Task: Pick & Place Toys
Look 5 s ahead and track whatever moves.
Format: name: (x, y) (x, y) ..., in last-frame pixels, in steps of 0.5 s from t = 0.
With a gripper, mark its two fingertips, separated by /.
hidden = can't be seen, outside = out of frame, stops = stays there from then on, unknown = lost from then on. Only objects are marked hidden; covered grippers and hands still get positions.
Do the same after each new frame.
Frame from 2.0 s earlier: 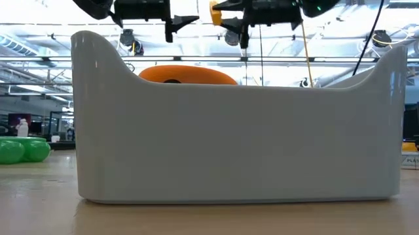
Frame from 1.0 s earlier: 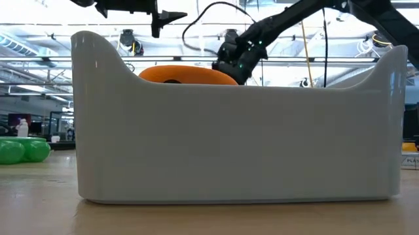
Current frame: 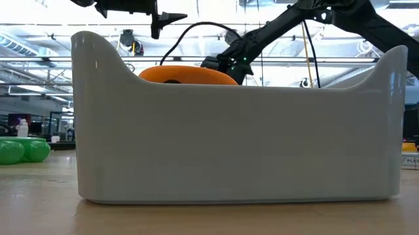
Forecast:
robot's left gripper: (188, 14)/outside (189, 14)/outside (190, 12)/outside (190, 14)/outside (189, 15)/outside (157, 44)/(163, 23) (116, 52)/(124, 32) (87, 81)/(96, 61) (63, 100)/(75, 78) (35, 123)/(51, 100) (42, 139)/(59, 118)
robot's right gripper: (211, 135)/(213, 136) (211, 137)/(213, 137) (213, 143)/(214, 143) (211, 142)/(213, 143) (207, 123)/(210, 124) (189, 72)/(192, 81) (167, 43)/(169, 55) (195, 30)/(196, 43) (232, 46)/(233, 60) (236, 50)/(238, 63) (236, 50)/(238, 63)

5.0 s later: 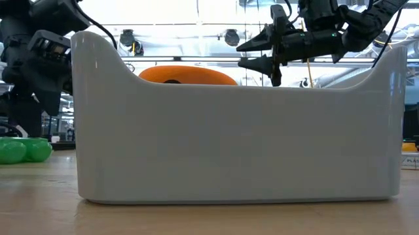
robot's left gripper: (42, 139)/(59, 118) (36, 138)/(53, 117) (40, 137)/(56, 115) (56, 127)/(72, 105) (37, 137)/(55, 117) (35, 143)/(53, 122) (37, 146)/(51, 130) (42, 141)/(47, 136) (43, 142)/(48, 136) (39, 147)/(44, 141) (51, 145)/(52, 144)

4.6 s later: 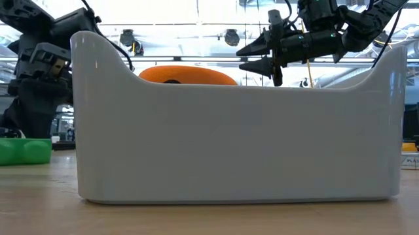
green toy block: (21, 151) (28, 151) (35, 151) (38, 151) (38, 151) (38, 151) (37, 151) (36, 151) (38, 151) hidden (204, 44)
robot's left gripper: (41, 149)/(46, 142) (50, 144)/(51, 144) (65, 138)/(65, 138) (48, 148)/(50, 146) (49, 135)/(63, 113) (67, 137)/(80, 121) (51, 145)/(60, 135) (37, 158)/(45, 151) (47, 151)/(50, 148) (128, 93)/(132, 87) (190, 49)/(194, 45)
robot's right gripper: (236, 54)/(239, 66) (236, 55)/(239, 67) (236, 55)/(239, 67) (236, 55)/(239, 67) (236, 56)/(239, 67) (237, 57)/(239, 68) (237, 58)/(240, 70) (237, 59)/(240, 70) (237, 59)/(240, 71) (236, 36)/(237, 50) (222, 15)/(225, 28)

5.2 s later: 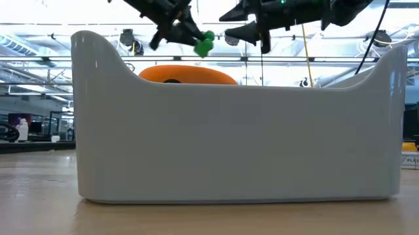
green toy block: (204, 44) (218, 35) (227, 29) (229, 29) (231, 29) (233, 29) (234, 28) (234, 30) (228, 41) hidden hidden
robot's left gripper: (203, 43)/(207, 39) (222, 27)/(226, 22) (225, 25)/(228, 20) (227, 24)/(231, 19) (227, 24)/(231, 19) (228, 24)/(231, 18) (226, 29)/(233, 17) (199, 20)/(207, 7) (178, 24)/(186, 13) (175, 31)/(182, 20) (175, 32)/(182, 20)
robot's right gripper: (219, 20)/(225, 32) (224, 29)/(231, 39) (223, 25)/(229, 36) (219, 23)/(226, 38) (220, 26)/(227, 38) (221, 28)/(226, 37) (222, 28)/(226, 36) (227, 30)/(231, 37) (213, 54)/(215, 60) (208, 103)/(210, 106) (234, 129)/(234, 131)

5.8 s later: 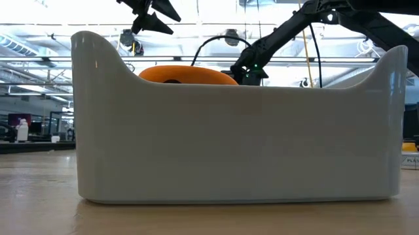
robot's left gripper: (175, 32)/(182, 20) (175, 32)/(182, 20) (163, 36)/(170, 22) (96, 54)/(106, 39) (24, 68)/(56, 60) outside outside outside outside outside (56, 116)/(73, 106)
robot's right gripper: (242, 144)/(243, 144) (242, 143)/(242, 144) (236, 122)/(237, 123) (209, 78)/(212, 88) (206, 29)/(205, 45) outside/(224, 14) outside/(224, 13) outside/(224, 14) outside/(223, 17) outside/(223, 16) outside/(221, 7)

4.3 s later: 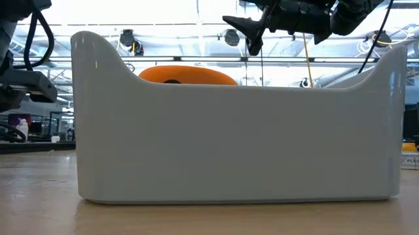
yellow cube toy block: hidden (8, 139) (119, 62) (172, 24) (197, 5) (200, 2) (199, 1) (199, 1) (201, 8) (206, 33) (205, 57)
robot's left gripper: outside outside/(5, 147) (124, 74)/(135, 59) (176, 29)/(181, 14) (201, 12)/outside (204, 7)/outside (202, 8)/outside (203, 9)/outside (201, 21)/outside (174, 26)/(179, 6) (160, 27)/(165, 11)
robot's right gripper: outside/(223, 16) outside/(223, 13) outside outside outside/(196, 2) outside/(197, 4) outside outside outside/(200, 6) (208, 18)/(208, 25) (199, 72)/(202, 77)

